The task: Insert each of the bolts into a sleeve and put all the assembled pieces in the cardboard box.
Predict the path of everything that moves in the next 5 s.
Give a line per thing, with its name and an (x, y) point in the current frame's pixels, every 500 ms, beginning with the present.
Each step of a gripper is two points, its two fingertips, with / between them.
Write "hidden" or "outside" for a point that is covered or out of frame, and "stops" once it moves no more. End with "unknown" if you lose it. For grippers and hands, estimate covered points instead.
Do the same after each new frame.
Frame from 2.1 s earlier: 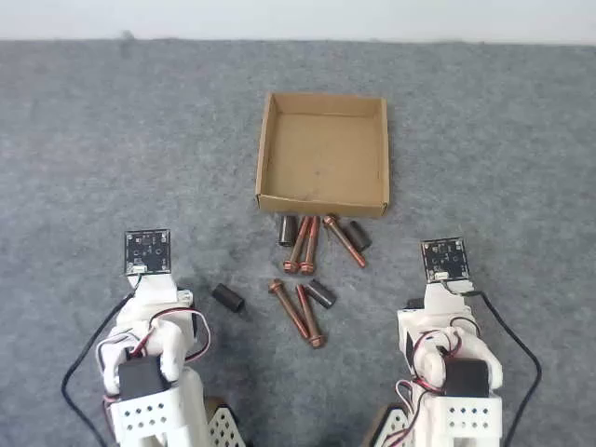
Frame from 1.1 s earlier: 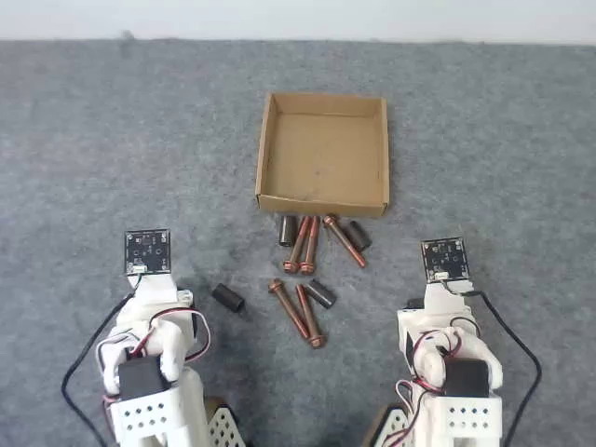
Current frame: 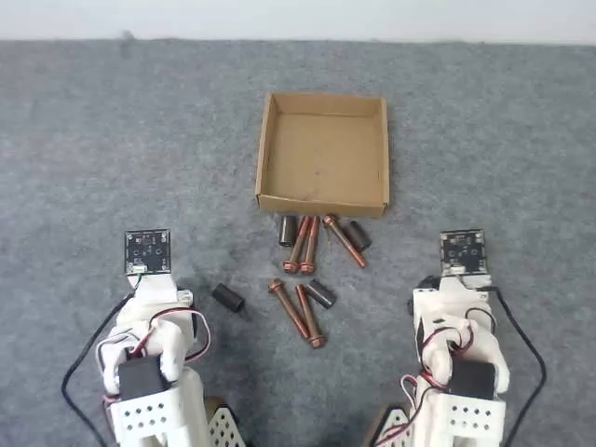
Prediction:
black sleeve: (416, 308) hidden hidden hidden hidden hidden hidden hidden hidden hidden (429, 262)
left gripper: (171, 289)/(178, 289) (171, 289)/(178, 289) (171, 289)/(178, 289) (171, 289)/(178, 289) (171, 289)/(178, 289) (171, 289)/(178, 289) (171, 289)/(178, 289) (171, 287)/(177, 287) (171, 273)/(177, 273) (189, 253)/(195, 254) (184, 240)/(191, 241)
right gripper: (428, 277)/(436, 277) (425, 295)/(431, 292) (421, 314)/(426, 307) (417, 315)/(424, 302) (417, 326)/(419, 298) (416, 315)/(418, 294) (415, 295)/(421, 278) (416, 275)/(432, 264) (419, 253)/(438, 251) (425, 252)/(444, 251) (423, 258)/(442, 257)

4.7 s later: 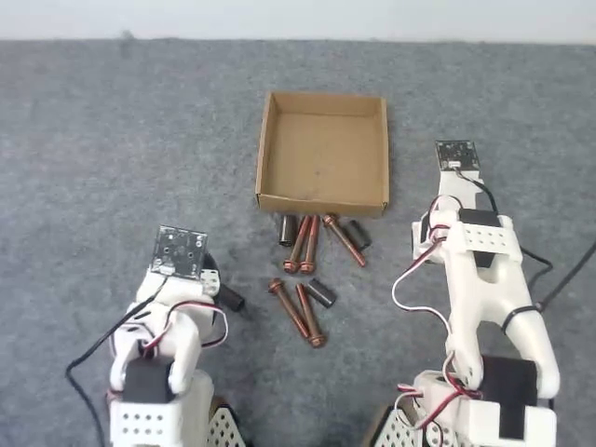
copper bolt: (290, 309) (290, 309) (290, 309) (289, 310) (288, 312) (286, 313) (270, 293) (260, 275) (261, 265) (261, 255) (262, 251)
left gripper: (199, 250)/(206, 251) (174, 234)/(181, 234) (182, 247)/(198, 249) (223, 270)/(242, 270) (264, 293)/(286, 291) (275, 297)/(290, 296) (260, 277)/(273, 275) (250, 258)/(263, 256) (250, 250)/(263, 247) (250, 241)/(263, 237) (250, 237)/(263, 233)

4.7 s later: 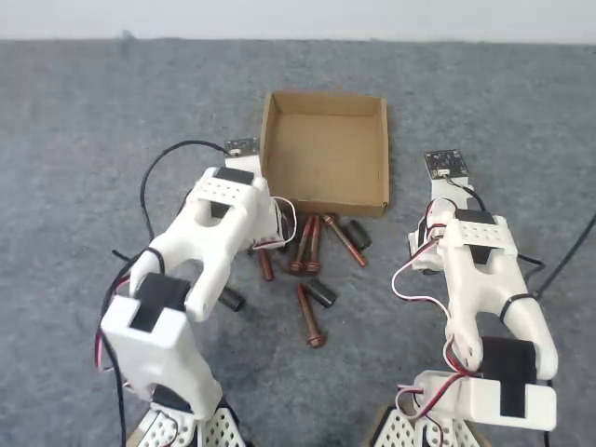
copper bolt: (262, 251) (262, 251) (262, 251) (259, 251) (241, 245) (201, 217) (193, 217) (185, 216) stops
black sleeve: (429, 262) (429, 262) (429, 262) (429, 262) (429, 262) (429, 262) hidden hidden (421, 119) (399, 107) (362, 127)
left gripper: (250, 237)/(263, 234) (250, 237)/(263, 233) (250, 237)/(263, 233) (249, 236)/(262, 233) (234, 227)/(247, 227) (190, 202)/(203, 198) (181, 202)/(194, 198) (172, 202)/(185, 198) stops
right gripper: (421, 262)/(440, 261) (421, 262)/(440, 261) (421, 262)/(440, 261) (421, 262)/(440, 261) (421, 262)/(440, 261) (422, 255)/(440, 254) (425, 223)/(444, 221) (428, 190)/(447, 188) (419, 143)/(438, 140) (389, 107)/(409, 104) (351, 127)/(372, 123)

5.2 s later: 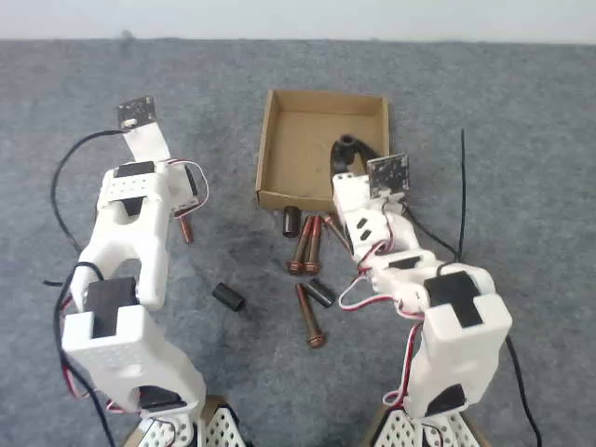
copper bolt: (181, 216) (181, 216) (181, 216) (181, 216) (181, 216) (181, 216) (187, 210) hidden (278, 121) (283, 135) (289, 159)
black sleeve: (347, 145) (337, 176) (326, 206) (318, 219) (314, 223) (311, 228) (309, 231) (308, 231) (308, 231) hidden hidden
left gripper: (170, 201)/(183, 197) (170, 201)/(183, 197) (170, 201)/(183, 197) (170, 201)/(183, 197) (170, 201)/(183, 197) (170, 201)/(183, 197) (176, 194)/(189, 190) (204, 160)/(218, 157) (250, 126)/(264, 126) (274, 132)/(289, 133) (282, 158)/(297, 160)
right gripper: (336, 146)/(358, 142) (325, 176)/(347, 171) (314, 207)/(337, 201) (307, 221)/(329, 213) (302, 225)/(325, 216) (299, 230)/(321, 220) stops

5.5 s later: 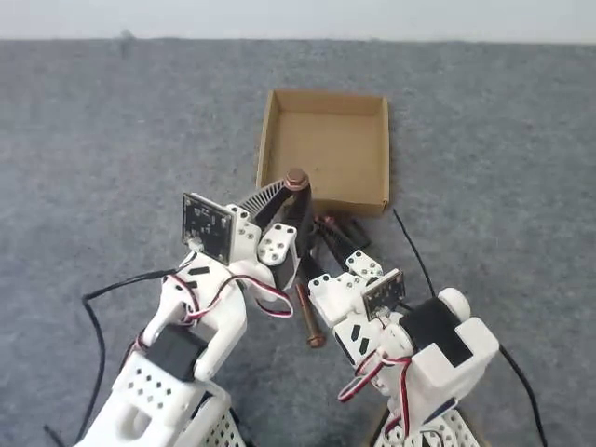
copper bolt: (296, 183) (305, 186) (306, 188) (303, 191) (302, 195) (300, 203) (301, 215) (301, 220) (301, 220) (307, 223) (311, 224)
left gripper: (289, 183)/(304, 187) (296, 184)/(313, 188) (297, 186)/(315, 190) (294, 189)/(312, 193) (294, 192)/(311, 197) (291, 200)/(308, 205) (292, 212)/(310, 217) (292, 217)/(310, 223) (292, 217)/(310, 223) (291, 217)/(321, 228) (292, 216)/(329, 230)

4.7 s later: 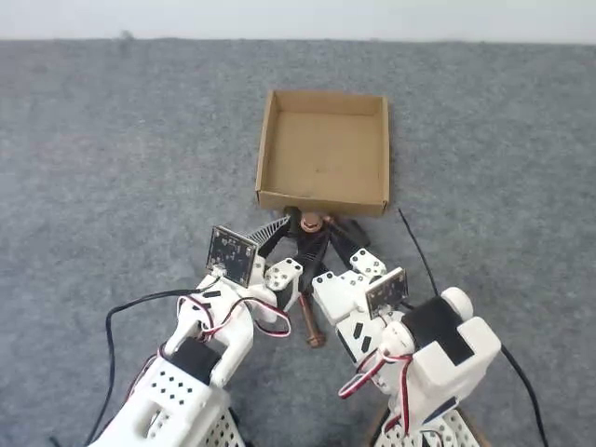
copper bolt: (311, 224) (311, 224) (311, 224) (317, 223) (322, 222) (326, 222) (331, 217) (344, 200) (352, 179) (360, 175) hidden
black sleeve: (311, 231) (311, 231) hidden (319, 229) (322, 228) (327, 227) (331, 220) (344, 199) (351, 177) hidden hidden
left gripper: (291, 217)/(329, 231) (292, 215)/(330, 229) (294, 198)/(325, 213) (247, 204)/(259, 210) (212, 223)/(218, 225) (187, 241)/(194, 242) stops
right gripper: (301, 232)/(322, 222) (301, 232)/(322, 222) (301, 232)/(322, 222) (306, 230)/(328, 221) (311, 229)/(334, 218) (315, 228)/(338, 217) (319, 221)/(342, 210) (331, 199)/(354, 189) (339, 176)/(362, 168) (348, 173)/(369, 166) (352, 158)/(372, 152)

